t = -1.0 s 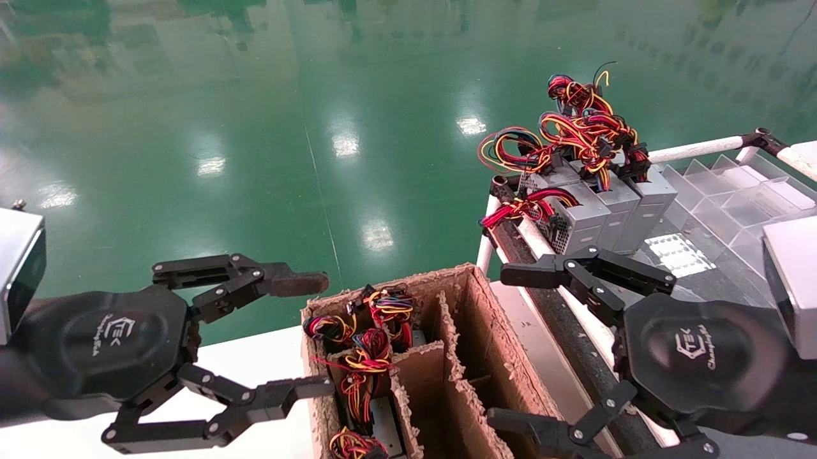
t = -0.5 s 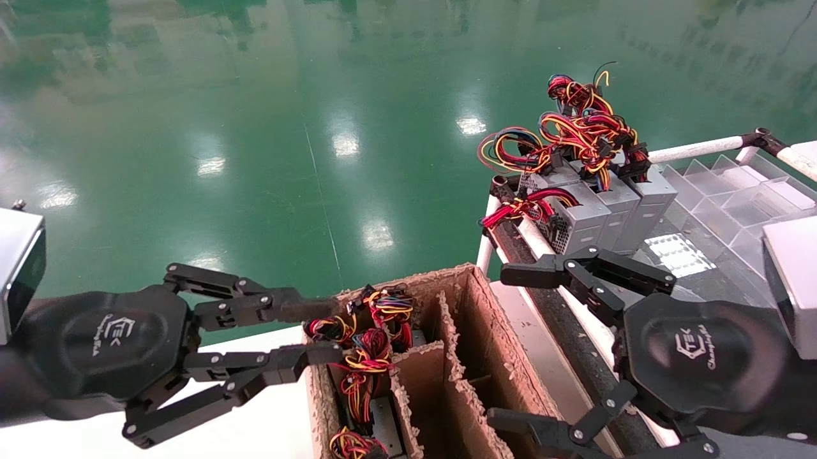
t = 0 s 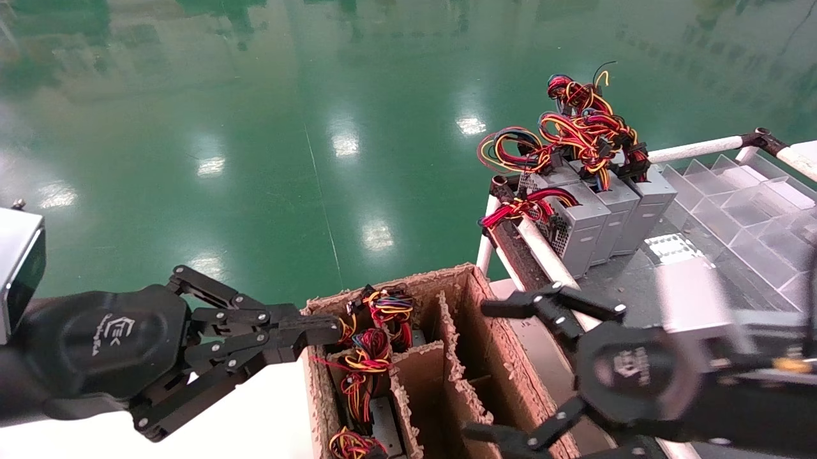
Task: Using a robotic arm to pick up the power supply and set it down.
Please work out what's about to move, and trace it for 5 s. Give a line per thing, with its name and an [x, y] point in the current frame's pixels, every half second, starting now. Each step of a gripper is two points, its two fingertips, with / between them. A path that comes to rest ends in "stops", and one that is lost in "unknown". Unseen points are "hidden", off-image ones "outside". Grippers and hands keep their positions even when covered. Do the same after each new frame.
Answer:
grey power supply with coloured cables: [359, 448] [359, 448] [357, 446] [354, 444] [352, 442] [377, 399] [402, 356] [484, 295] [606, 254] [661, 259] [634, 260]
robot's left gripper: [341, 338]/[340, 323] [341, 337]/[340, 325] [339, 357]/[337, 307] [328, 391]/[324, 282] [318, 410]/[314, 271] stops
robot's right gripper: [481, 440]/[488, 343] outside/[420, 420] outside/[384, 435] outside/[366, 444] outside/[357, 454] [360, 447]/[364, 426] [406, 330]/[412, 311] [551, 172]/[559, 156] [677, 134]/[688, 121] [712, 180]/[723, 168] [655, 194]/[664, 182]

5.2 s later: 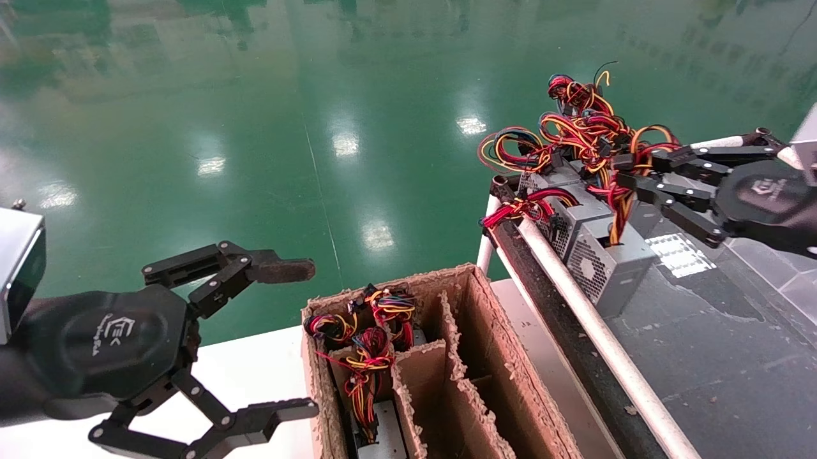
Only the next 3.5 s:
grey power supply with coloured cables: [613, 251] [610, 251] [608, 255] [599, 261] stops
robot's right gripper: [633, 186]/[642, 174] [617, 182]/[626, 169] [616, 203]/[630, 182] [616, 222]/[639, 185] [629, 194]/[654, 151] [608, 220]/[629, 167] [577, 267]/[594, 200] [545, 335]/[555, 249]

